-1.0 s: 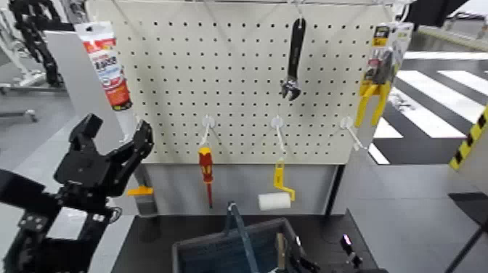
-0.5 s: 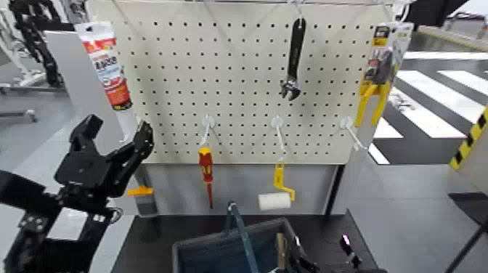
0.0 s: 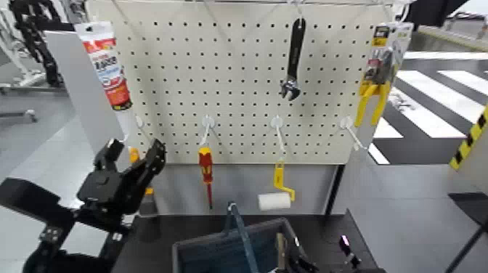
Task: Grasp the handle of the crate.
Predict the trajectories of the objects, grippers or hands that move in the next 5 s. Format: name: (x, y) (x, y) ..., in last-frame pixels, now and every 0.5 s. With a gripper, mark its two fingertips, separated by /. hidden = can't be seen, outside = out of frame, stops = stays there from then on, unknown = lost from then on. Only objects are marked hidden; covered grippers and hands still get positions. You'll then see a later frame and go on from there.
gray crate with blue handle: (237, 249) (237, 249) (237, 249) (237, 249) (237, 249) (237, 249) (239, 248) (242, 248) (246, 248) (248, 250) (250, 251)
wooden-handled brush: (281, 255) (281, 255) (281, 255) (281, 255) (281, 255) (281, 255) (282, 255) (285, 255) (288, 255) (289, 260) (290, 264)
robot's left gripper: (119, 144)/(158, 144) (152, 181)/(175, 174) (179, 214)/(190, 201) (206, 229)/(210, 210) (229, 239)/(228, 217) (241, 242)/(237, 217) (251, 234)/(248, 221) (255, 232)/(254, 230) (259, 236)/(258, 234) (265, 245)/(264, 243) (271, 244)/(270, 242)

